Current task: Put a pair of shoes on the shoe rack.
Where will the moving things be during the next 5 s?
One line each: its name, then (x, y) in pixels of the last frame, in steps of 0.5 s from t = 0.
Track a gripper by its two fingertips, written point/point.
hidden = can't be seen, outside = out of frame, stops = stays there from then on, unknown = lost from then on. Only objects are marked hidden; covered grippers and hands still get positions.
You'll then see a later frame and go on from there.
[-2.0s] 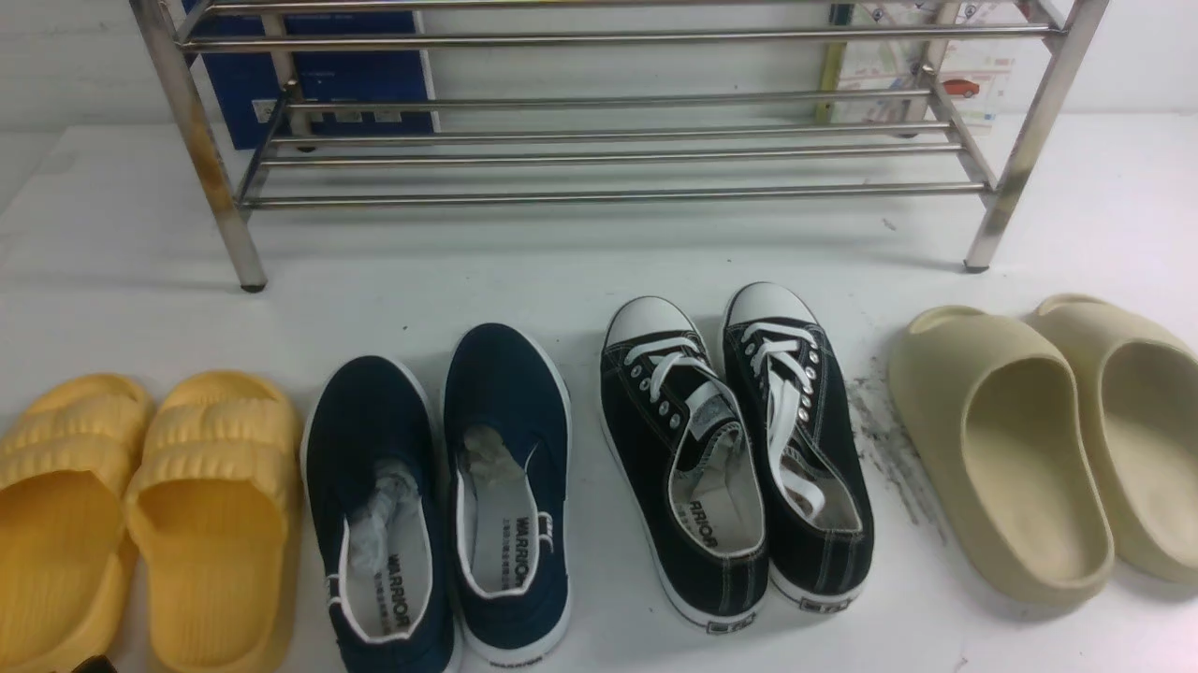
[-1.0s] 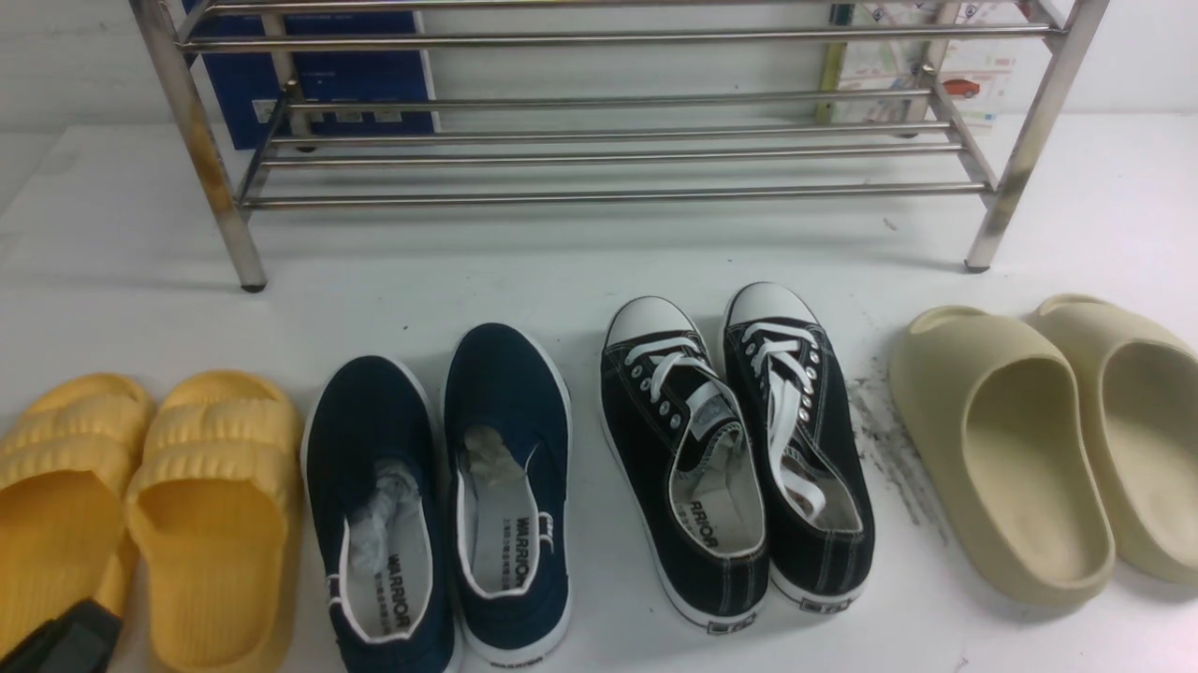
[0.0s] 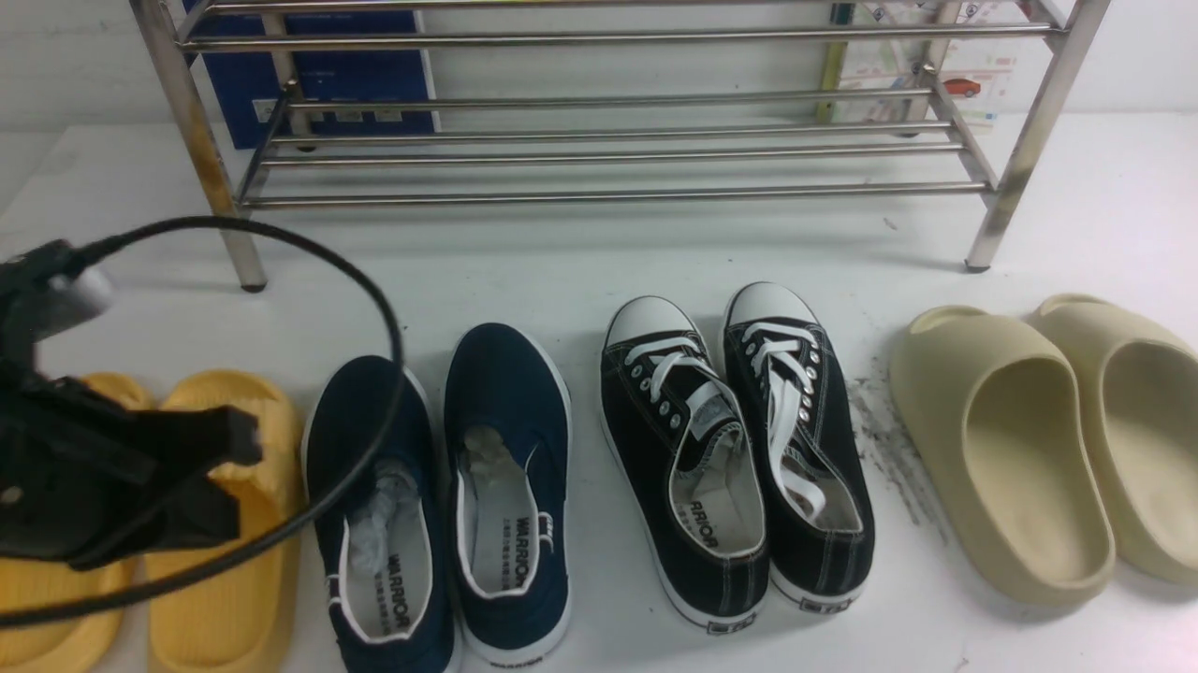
navy slip-on shoe: (380, 520) (380, 520) (382, 520) (385, 495) (391, 365) (390, 225) (401, 156) (411, 151) stops
robot's left gripper: (217, 529)/(217, 529) (332, 558)/(348, 555) (315, 603)/(376, 594) (336, 589)/(341, 588) (331, 405)/(336, 404) (340, 260)/(344, 260) (369, 202)/(373, 201) (367, 195)/(375, 193) (338, 133)/(375, 122) (433, 274)/(434, 274) (426, 265)/(426, 265)

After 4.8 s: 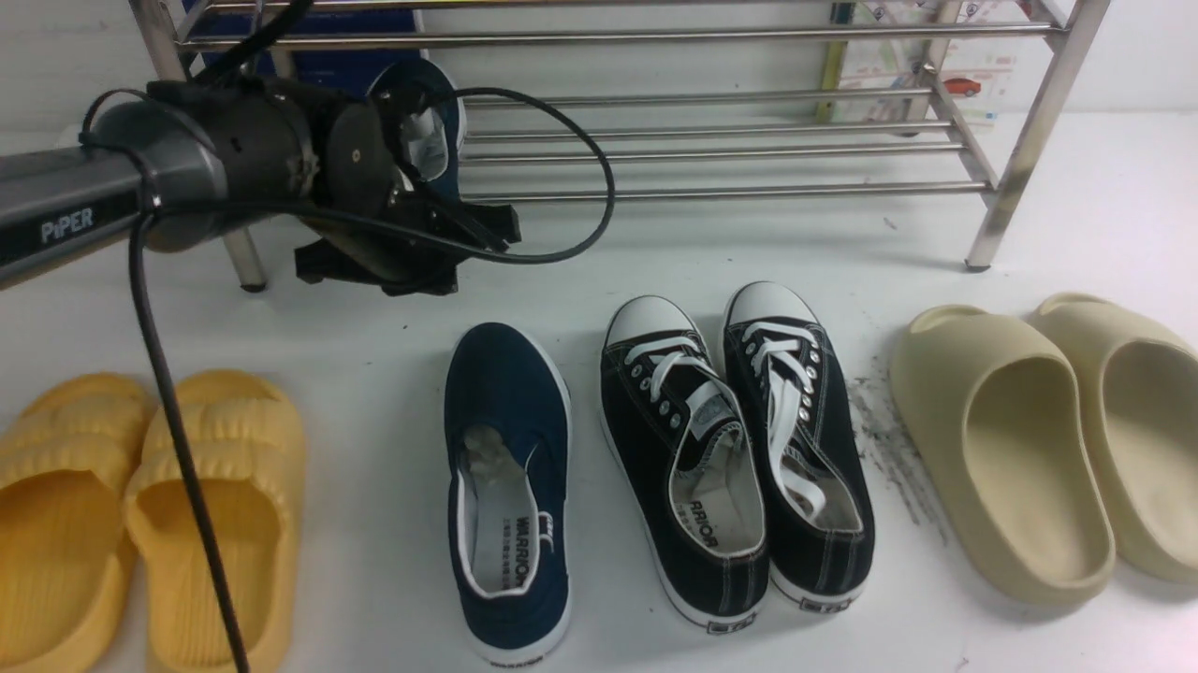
navy slip-on shoe: (507, 492) (507, 492) (507, 492) (507, 492) (507, 492) (518, 418) (536, 295) (548, 189) (538, 156) (530, 139) (527, 141)
robot's left gripper: (447, 282)/(447, 282) (402, 233)/(402, 233) (389, 260)/(389, 260) (424, 423)/(424, 423) (432, 540)/(492, 531) (469, 570)/(470, 570) (482, 344)/(483, 344) (501, 248)/(502, 248) (502, 216)/(503, 216) (486, 192)/(487, 192) (478, 163)/(496, 162)

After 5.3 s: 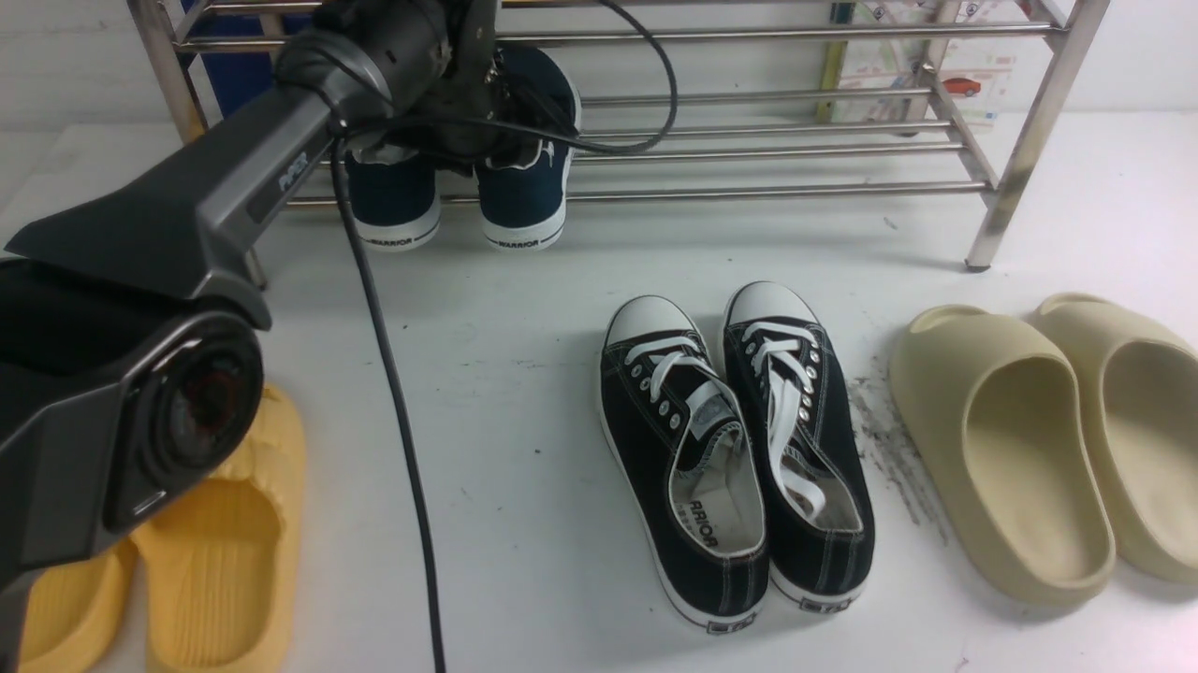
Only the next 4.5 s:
robot's left gripper: (470, 160)/(501, 157) (555, 207)/(563, 207) (525, 243)/(525, 243) (524, 235)/(524, 235) (460, 293)/(460, 293) (321, 409)/(321, 409) (318, 468)/(318, 468) (107, 521)/(107, 521) outside outside

